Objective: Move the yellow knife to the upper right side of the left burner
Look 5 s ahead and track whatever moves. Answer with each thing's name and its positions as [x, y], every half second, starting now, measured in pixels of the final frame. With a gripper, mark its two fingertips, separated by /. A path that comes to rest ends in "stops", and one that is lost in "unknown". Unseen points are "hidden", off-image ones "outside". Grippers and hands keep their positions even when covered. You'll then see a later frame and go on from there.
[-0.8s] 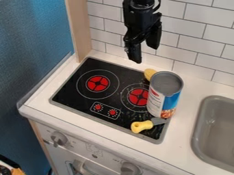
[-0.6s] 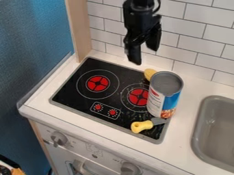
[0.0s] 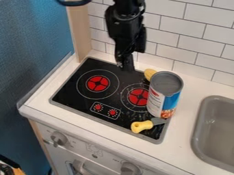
yellow-handled toy knife: [147, 125] [147, 125] [147, 125] [147, 125] [147, 125] [147, 125] [146, 125] [151, 118] [158, 99] [130, 71] [109, 57]
black robot gripper: [130, 71]/[141, 52] [136, 89]/[134, 66] [139, 106]/[135, 82] [139, 121]/[134, 96] [140, 134]/[136, 110] [142, 139]/[139, 117] [143, 137]/[139, 120] [145, 127]/[144, 115] [148, 106]/[151, 95] [121, 77]/[128, 67] [101, 62]/[110, 53]

